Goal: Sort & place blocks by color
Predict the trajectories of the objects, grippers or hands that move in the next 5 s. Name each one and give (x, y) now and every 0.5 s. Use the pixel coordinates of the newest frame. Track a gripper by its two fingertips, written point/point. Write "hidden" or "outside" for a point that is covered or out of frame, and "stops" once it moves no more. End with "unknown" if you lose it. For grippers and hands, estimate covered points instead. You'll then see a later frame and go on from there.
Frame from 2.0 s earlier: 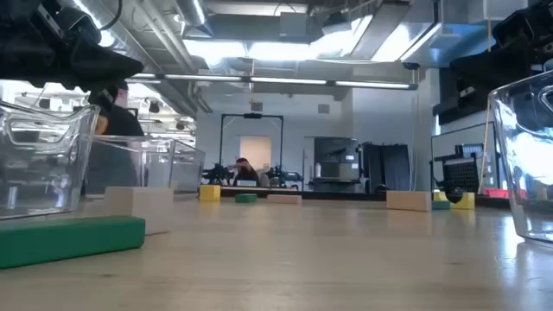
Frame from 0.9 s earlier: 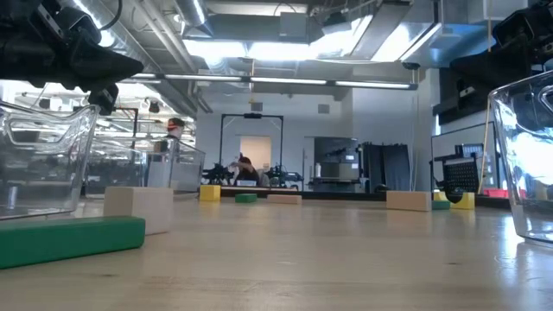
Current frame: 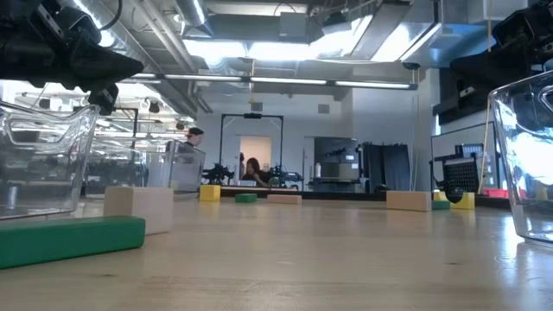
thick tan wooden block: (409, 200) (409, 200) (409, 200) (409, 200) (409, 200) (409, 200) (409, 200) (409, 200) (407, 200) (404, 189) (364, 81)
robot's right gripper: (453, 65)/(451, 67) (453, 65)/(451, 67) (453, 65)/(451, 67) outside (412, 14)/(412, 18) (413, 103)/(439, 119) (392, 152)/(422, 164) (395, 177)/(416, 185) (404, 201)/(419, 204) (411, 197)/(418, 199) (364, 80)/(366, 93)

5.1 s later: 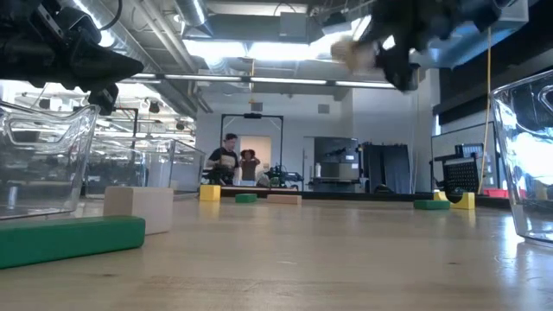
thick tan wooden block: (354, 54) (346, 8) (345, 8) (348, 6) (349, 2) (335, 2) (328, 3) (320, 2) (316, 3) (279, 5) (213, 10)
robot's left gripper: (142, 69)/(142, 69) (142, 68)/(142, 68) (142, 22)/(142, 22) (151, 12)/(151, 12) (220, 8)/outside outside outside outside outside outside outside
robot's right gripper: (349, 41)/(349, 57) (345, 1)/(342, 21) outside/(342, 20) outside/(341, 16) outside/(341, 2) outside/(322, 2) outside outside/(307, 2) outside/(305, 5) outside/(321, 5) outside/(368, 20)

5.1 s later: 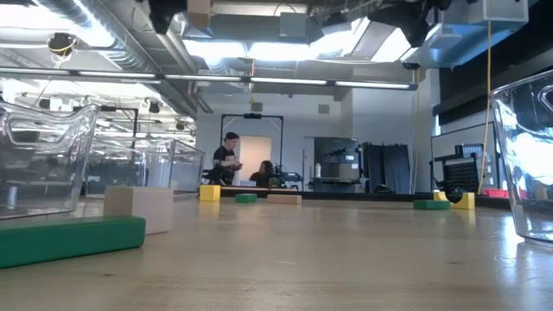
thick tan wooden block: (199, 11) (192, 34) (165, 103) (157, 148) (160, 160) (162, 170) (162, 180) (163, 188) stops
robot's left gripper: (210, 3)/outside (201, 36)/(205, 28) (175, 112)/(174, 110) (170, 157)/(166, 155) (179, 165)/(177, 165) (175, 181)/(172, 181) (176, 179)/(171, 183) (181, 146)/(180, 147) (242, 54)/(247, 39) (241, 4)/outside (239, 20)/outside
robot's right gripper: outside/(368, 18) outside/(367, 17) outside/(367, 25) outside/(365, 31) (365, 7)/(361, 41) (364, 6)/(362, 41) (364, 6)/(362, 41) (363, 4)/(361, 40) (364, 3)/(360, 38) stops

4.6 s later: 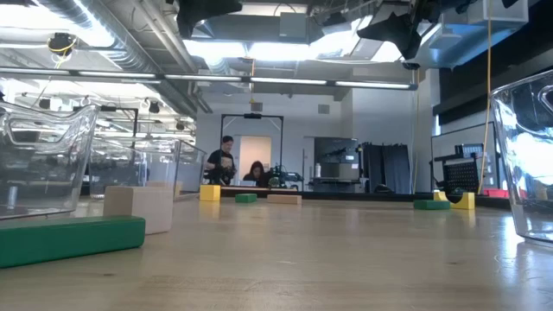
pale wooden block: (138, 211) (138, 211) (138, 211) (138, 211) (138, 211) (138, 211) (138, 211) (141, 209) (148, 205) (181, 145) (239, 25)
robot's left gripper: (242, 6)/outside (239, 23)/outside (195, 74)/(213, 56) (148, 137)/(174, 131) (160, 138)/(188, 134) (144, 168)/(177, 169) (128, 189)/(159, 195) (135, 204)/(169, 210) (141, 210)/(158, 214) (191, 124)/(197, 120) (245, 26)/(249, 16)
robot's right gripper: (363, 1)/(359, 36) (363, 1)/(359, 36) (364, 5)/(361, 40) (368, 14)/(364, 46) stops

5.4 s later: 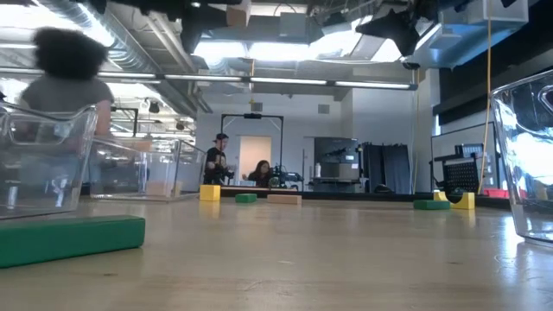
pale wooden block: (239, 12) (239, 12) (224, 40) (186, 108) (161, 164) (155, 181) (154, 184) stops
robot's left gripper: (241, 18)/(241, 4) (242, 16)/(242, 2) (239, 37)/(243, 27) (177, 121)/(179, 119) (162, 171)/(160, 170) (152, 185)/(150, 185) (159, 174)/(157, 174) (219, 93)/(225, 85) outside stops
robot's right gripper: outside/(356, 30) outside/(354, 24) outside/(354, 25) outside/(354, 25) outside/(355, 25) outside/(355, 25) outside/(355, 25) outside/(354, 23) outside/(352, 17) outside/(351, 24) (288, 104)/(303, 116)

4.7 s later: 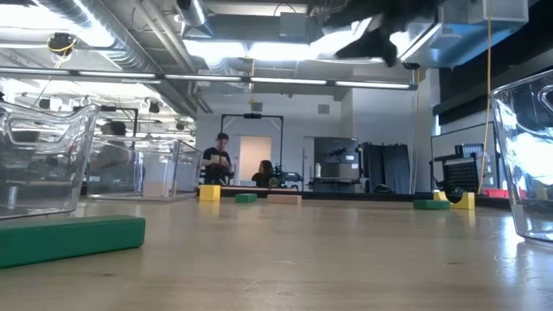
flat tan wooden block: (284, 199) (284, 199) (284, 199) (283, 199) (284, 203) (324, 213) (332, 213) (332, 213) (332, 213) (333, 213) (385, 193)
robot's right gripper: (327, 35)/(334, 60) (285, 150)/(304, 158) (290, 182)/(294, 184) (292, 192)/(292, 192) (289, 199)/(289, 199) (349, 199)/(349, 199) (382, 112)/(378, 115) (356, 146)/(329, 156) (358, 218)/(332, 214) (370, 222)/(356, 219) (412, 193)/(397, 193)

